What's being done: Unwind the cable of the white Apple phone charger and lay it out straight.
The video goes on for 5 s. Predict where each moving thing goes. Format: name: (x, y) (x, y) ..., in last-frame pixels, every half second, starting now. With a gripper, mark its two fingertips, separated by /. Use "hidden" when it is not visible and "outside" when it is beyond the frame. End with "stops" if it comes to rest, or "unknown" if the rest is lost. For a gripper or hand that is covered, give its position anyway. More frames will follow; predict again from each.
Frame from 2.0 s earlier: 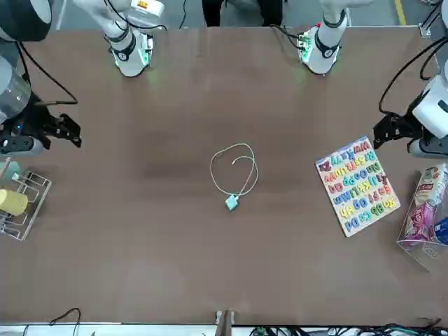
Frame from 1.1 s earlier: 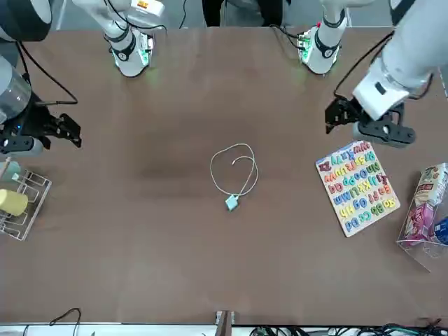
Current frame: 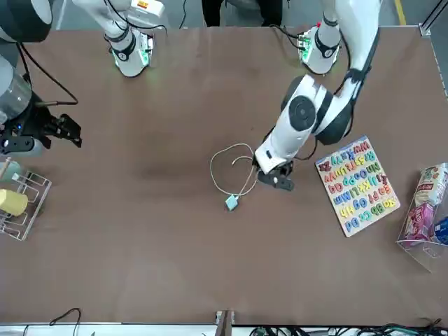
left gripper: (81, 146)/(80, 132) (86, 154)/(87, 142) (97, 162)/(100, 156) (96, 166)/(102, 160) (109, 171)/(115, 164) (128, 181)/(133, 174) (131, 184)/(137, 177) (130, 185)/(137, 178) (130, 185)/(137, 178) (131, 186)/(138, 179) (142, 192)/(149, 185)
right gripper: (255, 173)/(258, 166) (247, 189)/(253, 184) (242, 192)/(251, 188) (240, 189)/(248, 186) (241, 191)/(248, 188) (243, 192)/(249, 189) (242, 192)/(249, 189) (241, 191)/(247, 188) (241, 191)/(247, 189) (245, 190)/(249, 188) (251, 179)/(254, 177)

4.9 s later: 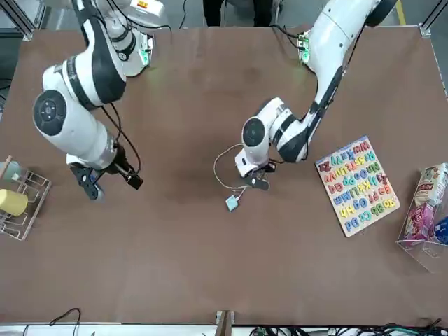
white phone charger with cable: (237, 176) (239, 176) (242, 170) (244, 167) (243, 158) (241, 143) (237, 130) (236, 124) (235, 122) stops
left gripper: (136, 189)/(143, 182) (165, 202)/(171, 195) (172, 203)/(178, 197) (179, 205)/(186, 200) (193, 208)/(200, 203) (212, 208)/(218, 202) (224, 210)/(231, 204) (229, 211)/(238, 204) stops
right gripper: (249, 182)/(253, 180) (257, 166)/(260, 164) (259, 143)/(263, 141) (261, 126)/(264, 124) (259, 104)/(262, 102) (251, 71)/(254, 69) (243, 43)/(246, 42) (240, 32)/(243, 31) (237, 27)/(241, 26) (235, 23)/(239, 22) (235, 23)/(239, 22)

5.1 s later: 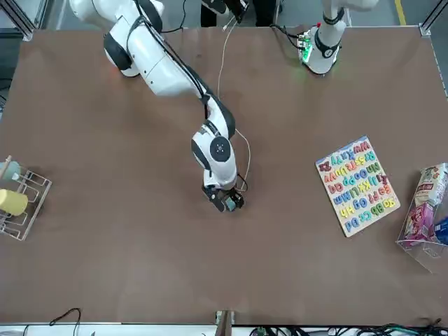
white phone charger with cable: (234, 121) (234, 121) (232, 121) (231, 122) (229, 122) (227, 126) (225, 130) (223, 134) (219, 141) (217, 147) (217, 152)
left gripper: (226, 209)/(239, 206) (226, 209)/(239, 207) (225, 209)/(237, 206) (225, 208)/(236, 206) (224, 208)/(234, 206) (221, 214)/(232, 212) (218, 220)/(229, 219) (215, 227)/(225, 227) (208, 239)/(219, 240) (205, 244)/(216, 245) (207, 244)/(217, 244)
right gripper: (235, 22)/(239, 22) (235, 22)/(239, 22) (235, 22)/(239, 22) (235, 22)/(239, 22) (235, 22)/(239, 22) (236, 24)/(239, 24) (236, 26)/(240, 26) (236, 28)/(240, 28) (234, 31)/(238, 31) (231, 37)/(236, 36) (229, 42)/(235, 40)

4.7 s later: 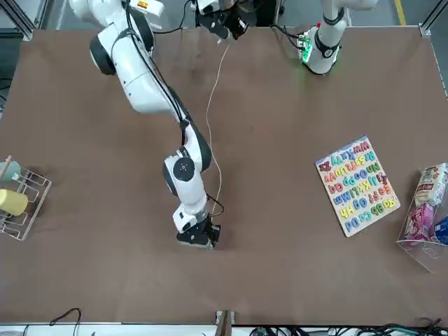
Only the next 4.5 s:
white phone charger with cable: (216, 149) (217, 154) (217, 158) (220, 163) (223, 167) stops
left gripper: (205, 244)/(216, 245) (208, 243)/(218, 243) (210, 242)/(221, 242) (194, 247)/(204, 244) (179, 251)/(187, 247) (150, 240)/(156, 234) (101, 207)/(102, 197) (70, 174)/(69, 160) (61, 152)/(60, 138) (56, 148)/(55, 134)
right gripper: (230, 41)/(236, 39) (229, 42)/(235, 40) (227, 44)/(234, 41) (234, 48)/(241, 44) (241, 52)/(249, 47) (257, 65)/(263, 59) (287, 94)/(286, 86) (323, 115)/(318, 104) (354, 118)/(353, 105) (380, 118)/(379, 101)

